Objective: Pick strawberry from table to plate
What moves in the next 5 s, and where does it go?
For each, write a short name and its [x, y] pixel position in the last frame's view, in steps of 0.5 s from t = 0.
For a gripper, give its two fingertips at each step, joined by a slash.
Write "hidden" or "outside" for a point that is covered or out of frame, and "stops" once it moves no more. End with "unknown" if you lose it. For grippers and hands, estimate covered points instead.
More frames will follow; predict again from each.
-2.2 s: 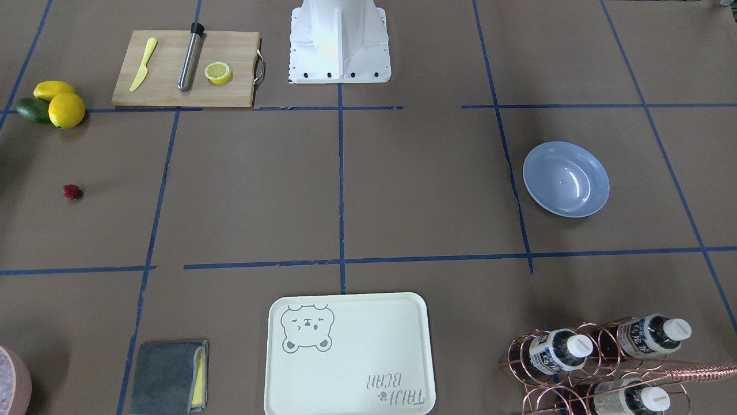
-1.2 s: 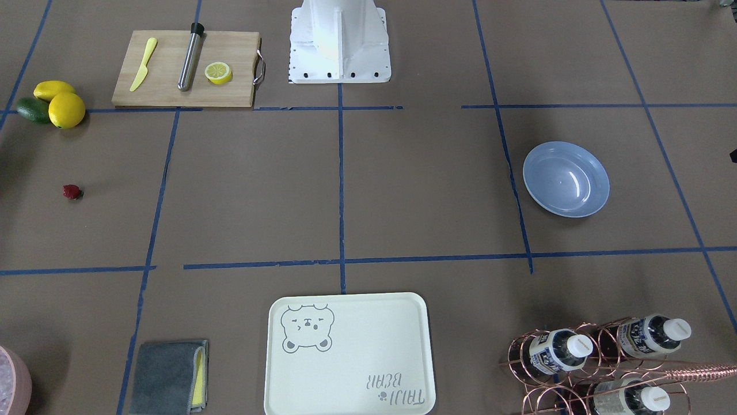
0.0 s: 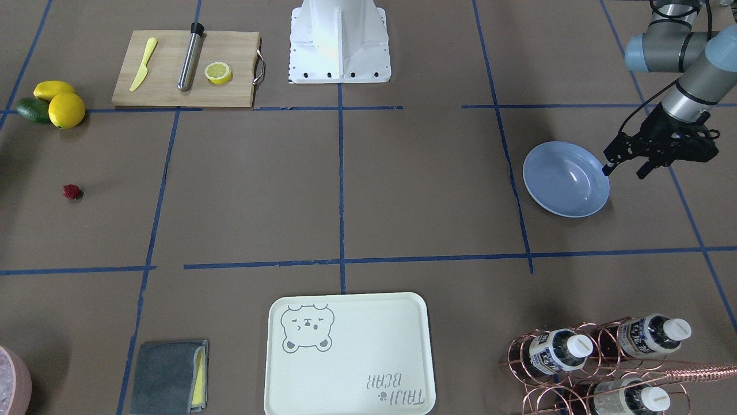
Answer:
blue plate: [565, 179] [565, 179] [565, 179] [563, 179] [553, 188] [507, 189] [439, 186] [370, 183] [344, 176] stops
robot's left gripper: [639, 177]/[606, 173] [623, 182]/[595, 179] [612, 184]/[598, 182] [602, 181]/[600, 181] [602, 181]/[601, 181] [556, 200]/[555, 200] [452, 193]/[451, 193] [398, 177]/[397, 177] [385, 166]/[384, 166] [390, 157]/[370, 158] [408, 147]/[372, 149]
robot's right gripper: outside outside outside outside outside outside outside outside outside outside [4, 203]/outside

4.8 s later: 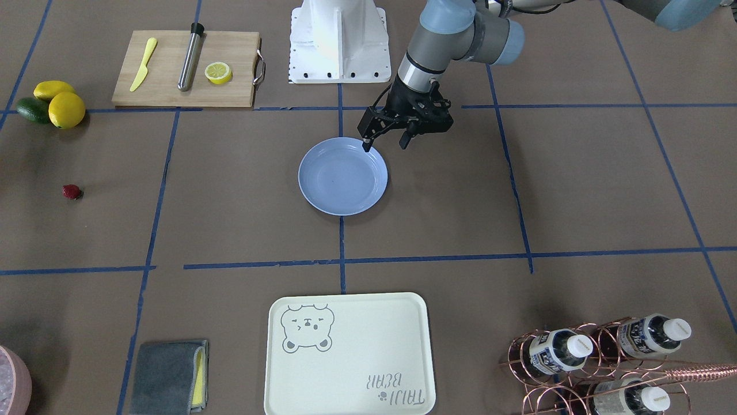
red strawberry: [73, 191] [73, 191] [73, 191] [73, 191] [73, 191] [73, 191] [83, 190] [154, 183] [224, 175] hidden hidden
robot's left gripper: [401, 147]/[367, 149] [426, 152]/[389, 155] [438, 156]/[400, 158] [438, 156]/[400, 159] [438, 156]/[399, 159] [437, 156]/[399, 159] [438, 156]/[400, 159] [460, 167]/[420, 168] [506, 180]/[462, 179] [570, 191]/[524, 185] [622, 196]/[573, 187]
robot's right gripper: outside [45, 201]/[2, 204] [78, 195]/[37, 197] [92, 193]/[50, 196] [90, 194]/[54, 196] [84, 196]/[65, 197] [88, 194]/[74, 195] [129, 190]/[115, 191] [228, 182]/[214, 182] [293, 173]/[279, 173] [333, 177]/[319, 177]

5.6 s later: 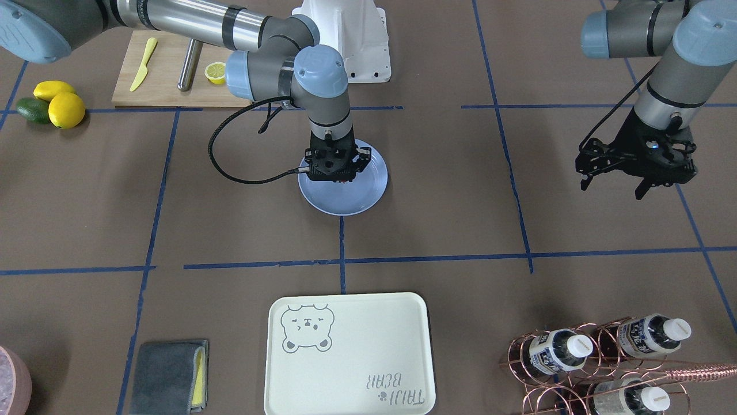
robot's left gripper: [635, 197]/[585, 188] [638, 197]/[587, 188] [655, 198]/[603, 189] [731, 193]/[676, 183] outside outside outside outside outside stops
robot's right gripper: [350, 181]/[337, 181] [354, 180]/[334, 180] [362, 175]/[322, 175] [290, 177]/[243, 177] [131, 198]/[76, 205] outside outside outside outside stops

